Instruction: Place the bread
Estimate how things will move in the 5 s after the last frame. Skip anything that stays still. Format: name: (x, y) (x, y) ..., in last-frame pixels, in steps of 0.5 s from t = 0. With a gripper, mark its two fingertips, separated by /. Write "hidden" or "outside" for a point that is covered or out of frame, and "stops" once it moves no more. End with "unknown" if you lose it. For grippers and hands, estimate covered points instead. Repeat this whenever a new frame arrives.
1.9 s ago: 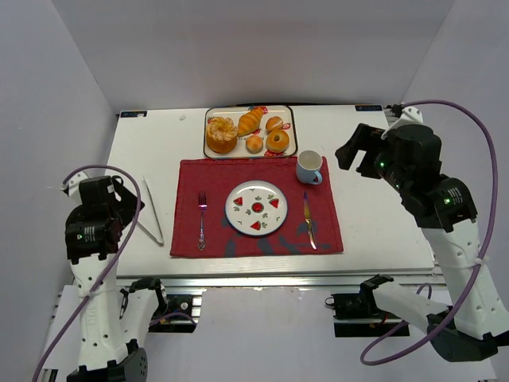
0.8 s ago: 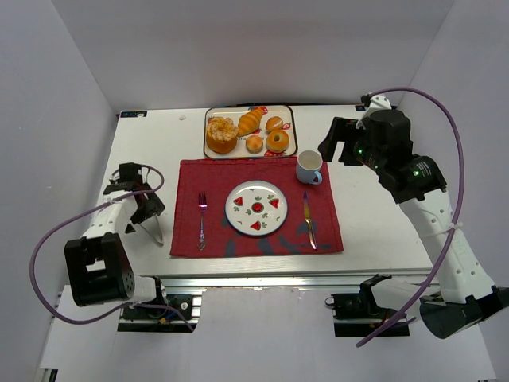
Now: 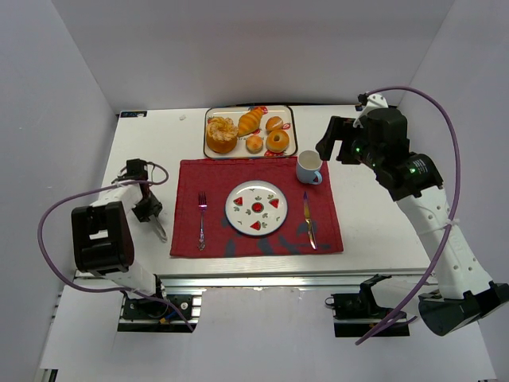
metal tongs: (149, 213) (128, 140) (193, 134) (208, 127) (204, 125) (200, 130) (200, 132) (202, 117) (208, 131) (222, 165) (228, 193)
large sugar-topped bread: (222, 135) (222, 135) (222, 135) (222, 135) (222, 135) (222, 135) (221, 135) (223, 115) (242, 126) (263, 158) (270, 188)
robot's left gripper: (147, 219)/(155, 215) (136, 154)/(143, 148) (200, 137)/(208, 133) (204, 139)/(213, 135) (197, 134)/(209, 130) (192, 144)/(205, 140) (200, 142)/(204, 141) (203, 124)/(207, 123) (209, 136)/(213, 135) (230, 178)/(233, 177) (229, 204)/(232, 203)
robot's right gripper: (318, 146)/(345, 147) (316, 146)/(343, 147) (317, 145)/(344, 146) (318, 144)/(345, 146) (318, 144)/(345, 145) (317, 145)/(344, 146) (317, 144)/(344, 146) (317, 144)/(344, 146) (318, 139)/(345, 141) (317, 134)/(344, 135) (317, 135)/(344, 136)

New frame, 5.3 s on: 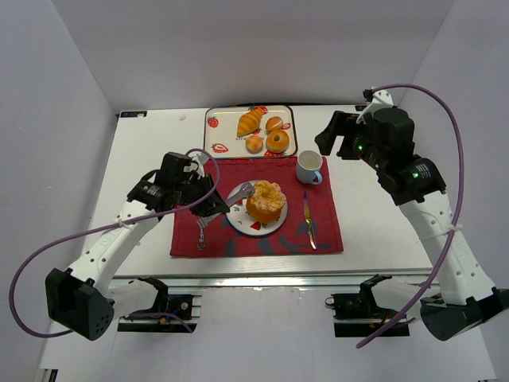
metal tongs: (227, 205) (222, 197) (225, 165) (234, 145) (241, 146) (242, 150) (232, 147) (215, 177) (213, 203) (219, 215) (218, 211)
small round bun: (254, 144) (254, 144) (254, 144) (254, 144) (254, 144) (254, 145) (243, 136) (230, 164) (230, 189) (235, 202) (234, 208)
robot's left gripper: (226, 211)/(230, 210) (216, 205)/(228, 203) (210, 179)/(223, 177) (230, 146)/(242, 146) (230, 151)/(244, 151) (234, 157)/(246, 157) (233, 148)/(238, 147) (206, 182)/(212, 182) (211, 213)/(217, 212) (212, 220)/(224, 220) (207, 216)/(223, 215)
robot's right gripper: (317, 137)/(344, 139) (316, 140)/(343, 141) (313, 138)/(339, 140) (308, 125)/(335, 127) (306, 125)/(332, 126) (307, 125)/(334, 125) (308, 124)/(334, 125) (312, 133)/(338, 132) stops

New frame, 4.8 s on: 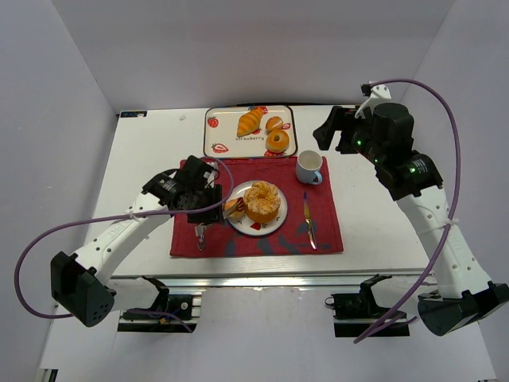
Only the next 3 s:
metal tongs: (219, 216) (218, 206) (187, 186) (143, 182) (151, 226) (142, 228) (142, 228)
robot's left gripper: (209, 222)/(224, 222) (207, 212)/(223, 211) (184, 194)/(199, 191) (140, 206)/(150, 199) (145, 238)/(157, 230) (134, 243)/(154, 228) (120, 182)/(139, 160)
robot's right gripper: (315, 132)/(342, 132) (314, 134)/(341, 134) (312, 134)/(339, 134) (307, 136)/(332, 136) (306, 136)/(331, 136) (306, 136)/(331, 136) (307, 139)/(332, 141)

